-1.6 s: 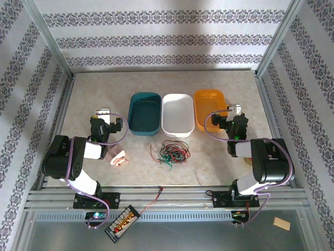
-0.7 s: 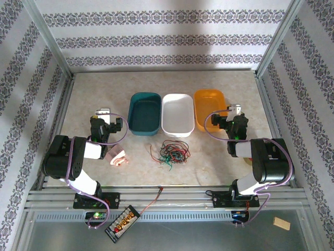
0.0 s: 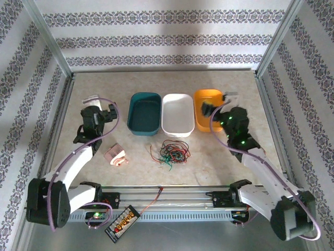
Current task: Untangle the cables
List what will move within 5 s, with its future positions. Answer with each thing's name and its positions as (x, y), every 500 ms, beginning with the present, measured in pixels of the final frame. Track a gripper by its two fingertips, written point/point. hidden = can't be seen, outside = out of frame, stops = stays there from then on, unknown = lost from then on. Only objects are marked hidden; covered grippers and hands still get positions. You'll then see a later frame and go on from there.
black cable: (175, 151) (175, 151) (175, 150) (177, 149) (188, 140) (210, 130) (230, 116) (256, 109) (276, 94) (264, 86) (224, 99)
black cable: (174, 152) (174, 152) (174, 152) (175, 152) (177, 151) (179, 149) (180, 145) (179, 145) (176, 145) stops
black cable: (174, 150) (174, 150) (175, 149) (175, 149) (177, 149) (178, 146) (178, 142) (177, 142) (173, 142) stops
red cables: (173, 152) (174, 152) (175, 152) (177, 151) (181, 149) (182, 145) (183, 143) (181, 144) (177, 144) stops
green cable: (168, 159) (169, 160) (170, 160) (173, 161) (179, 159) (183, 157) (190, 149) (192, 148) (188, 150) (185, 152) (184, 152)
robot's left gripper: (92, 107)/(111, 104) (150, 141)/(167, 148) (160, 143)/(175, 153) (161, 145)/(175, 154) (162, 145)/(176, 153) (162, 146)/(175, 153) (166, 148)/(167, 148) (163, 149)/(164, 150) (153, 151)/(154, 151) (154, 150)/(154, 151) (151, 149)/(152, 149)
robot's right gripper: (206, 101)/(224, 100) (184, 147)/(190, 145) (187, 149)/(192, 148) (187, 152)/(187, 152) (202, 124)/(202, 124) (235, 102)/(235, 102) (261, 92)/(261, 92) (279, 93)/(279, 93) (295, 94)/(296, 94) (270, 58)/(270, 58) (227, 77)/(227, 77)

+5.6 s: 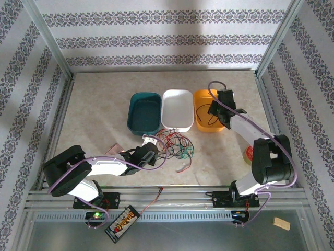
black cable: (175, 146) (175, 146) (175, 146) (175, 146) (175, 146) (175, 146) (175, 146) (179, 143) (186, 135) (198, 124) (215, 111)
robot's left gripper: (152, 150)/(153, 150) (152, 149)/(153, 149) (152, 149)/(152, 150) (152, 149)/(153, 149) (152, 149)/(153, 149) (152, 149)/(153, 149) (147, 142)/(161, 147) (159, 140)/(170, 145) (165, 143)/(165, 143) (161, 143)/(161, 143) (159, 143)/(159, 143)
robot's right gripper: (216, 108)/(216, 108) (210, 108)/(216, 111) (205, 108)/(213, 111) (176, 144)/(182, 142) (170, 148)/(175, 146) (170, 154)/(175, 152) (178, 150)/(178, 150) (185, 144)/(185, 144) (197, 125)/(197, 125) (221, 106)/(221, 106) (250, 91)/(250, 91)

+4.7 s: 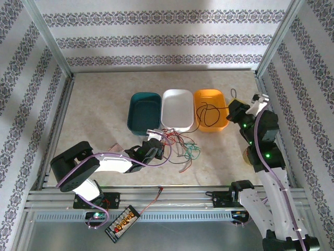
black cable: (204, 119) (222, 106) (233, 85) (231, 87) (219, 102) (213, 110) (210, 112) stops
green cable: (191, 152) (189, 152) (184, 154) stops
robot's right gripper: (233, 99)/(233, 99) (259, 87)/(259, 87) (249, 69)/(249, 69) (240, 63)/(240, 63) (227, 87)/(227, 87) (222, 110)/(222, 110) (213, 112)/(213, 112) (206, 113)/(206, 113) (208, 109)/(215, 112) (189, 126)/(195, 126) (181, 139)/(184, 139)

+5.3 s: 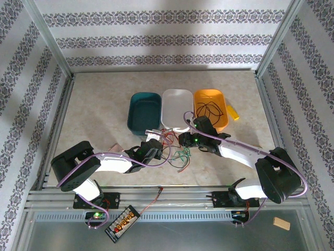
black cable: (172, 141) (172, 141) (172, 141) (173, 140) (173, 140) (173, 140) (177, 135) (192, 122) (211, 114) (229, 107) (239, 98)
robot's right gripper: (179, 139)/(183, 139) (178, 138)/(182, 138) (178, 140)/(179, 140) (184, 136)/(184, 136) (185, 136)/(185, 136) (184, 138)/(186, 138) (188, 133)/(188, 133) (207, 112)/(207, 112) (237, 106)/(237, 106) (258, 101)/(258, 101) (261, 86)/(262, 86)

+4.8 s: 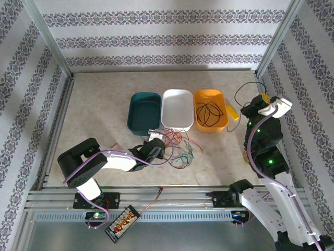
black cable: (243, 102) (233, 92) (233, 83) (235, 87) (244, 108) (250, 101) (240, 87) (245, 86) (262, 96) (258, 98) (239, 102)
robot's right gripper: (262, 94)/(262, 94) (249, 76)/(249, 76) (253, 62)/(253, 62) (253, 64)/(253, 64) (264, 99)/(264, 99) (265, 86)/(265, 87) (250, 67)/(250, 67) (265, 68)/(265, 68) (286, 84)/(286, 84) (272, 73)/(272, 73) (233, 70)/(233, 70)

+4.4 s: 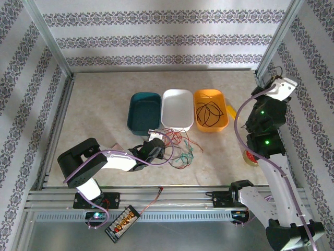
black cable: (262, 97) (243, 101) (224, 105) (209, 108) stops
robot's right gripper: (279, 78)/(279, 78) (240, 65)/(240, 65) (220, 100)/(220, 100) (215, 109)/(215, 109) (213, 109)/(213, 109) (211, 110)/(217, 113) (203, 114)/(210, 115) (180, 162)/(185, 159) (185, 162)/(191, 161) (184, 166)/(189, 166) (186, 162)/(186, 162)

